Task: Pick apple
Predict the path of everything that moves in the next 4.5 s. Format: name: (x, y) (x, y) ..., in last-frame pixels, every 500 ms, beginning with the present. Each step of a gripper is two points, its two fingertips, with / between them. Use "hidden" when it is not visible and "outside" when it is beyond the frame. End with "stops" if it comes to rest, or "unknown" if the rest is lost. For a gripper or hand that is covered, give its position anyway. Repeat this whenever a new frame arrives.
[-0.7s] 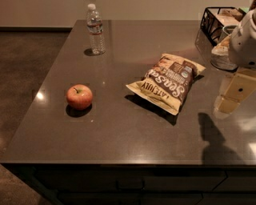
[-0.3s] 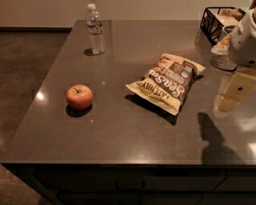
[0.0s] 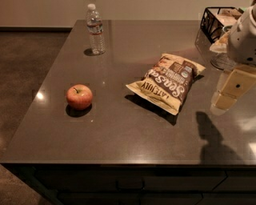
red apple: (80, 97) (80, 97) (80, 97) (80, 97) (80, 97) (80, 97) (80, 97) (80, 95) (82, 90) (83, 81)
robot gripper: (216, 112)/(211, 48) (185, 103)/(185, 44) (152, 101)/(156, 45) (118, 103)/(126, 48) (97, 109)/(106, 55) (84, 117)/(92, 64) (78, 119)/(85, 70) (77, 116)/(82, 74) (79, 106)/(83, 76) (81, 93)/(84, 71)

